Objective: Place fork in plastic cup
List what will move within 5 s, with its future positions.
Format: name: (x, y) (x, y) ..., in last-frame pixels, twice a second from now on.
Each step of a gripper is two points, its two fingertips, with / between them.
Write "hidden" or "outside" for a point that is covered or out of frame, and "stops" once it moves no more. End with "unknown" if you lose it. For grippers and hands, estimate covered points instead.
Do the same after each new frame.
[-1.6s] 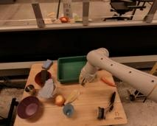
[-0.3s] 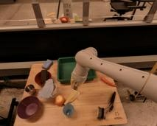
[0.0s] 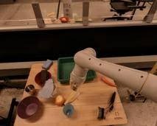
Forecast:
metal fork: (74, 87) (73, 89) (73, 91) (72, 93) (71, 95) (70, 98) (68, 102) (67, 106) (68, 108) stops
robot's right gripper: (74, 88)/(73, 88) (73, 91)/(72, 91) (72, 93)/(71, 92) (71, 94)/(70, 94) (70, 95)/(69, 94) (69, 97)/(68, 97) (68, 102)/(66, 102) (66, 105)/(65, 104) (67, 106)/(66, 105) (70, 107)/(62, 104) (76, 108)/(57, 102)

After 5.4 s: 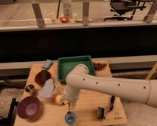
metal fork: (69, 108) (68, 109) (62, 114) stops

